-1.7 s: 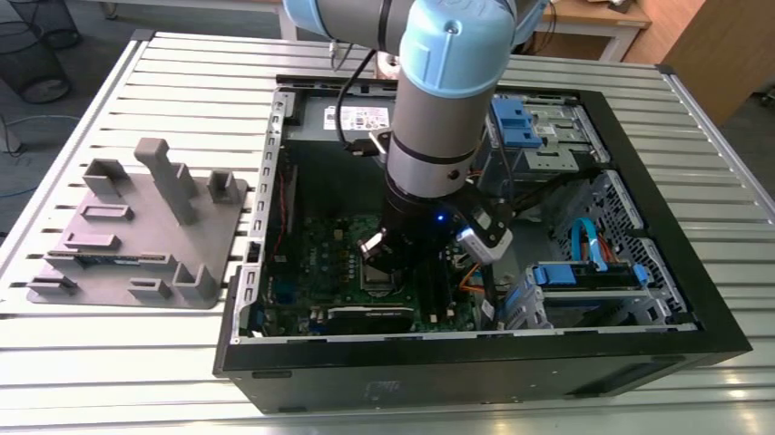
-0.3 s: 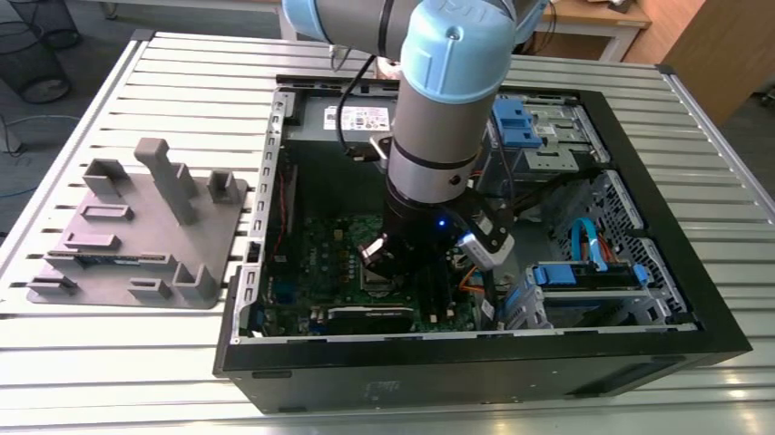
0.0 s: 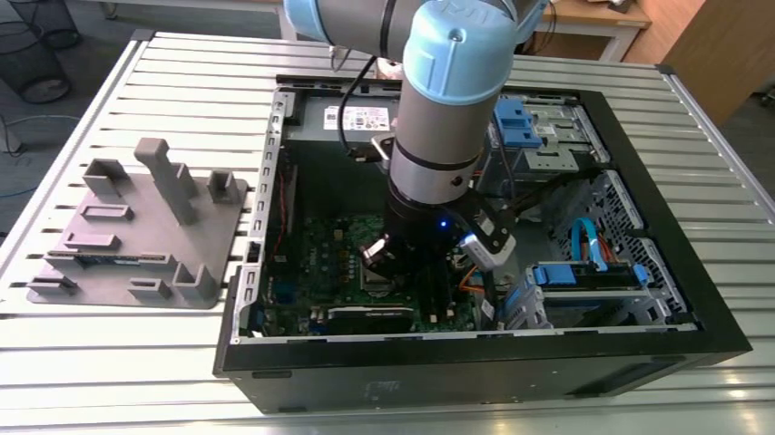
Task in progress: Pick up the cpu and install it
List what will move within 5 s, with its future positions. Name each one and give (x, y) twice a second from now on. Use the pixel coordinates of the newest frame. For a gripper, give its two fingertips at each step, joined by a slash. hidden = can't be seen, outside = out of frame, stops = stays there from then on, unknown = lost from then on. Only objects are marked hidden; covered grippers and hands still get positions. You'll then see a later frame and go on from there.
gripper: (410, 291)/(409, 291) (411, 291)/(411, 291) (411, 291)/(411, 291) (412, 286)/(412, 286) (414, 279)/(414, 279) (415, 277)/(414, 277) (408, 274)/(407, 274) (394, 272)/(394, 272) (386, 271)/(386, 271) (387, 265)/(387, 265) (388, 258)/(387, 258)

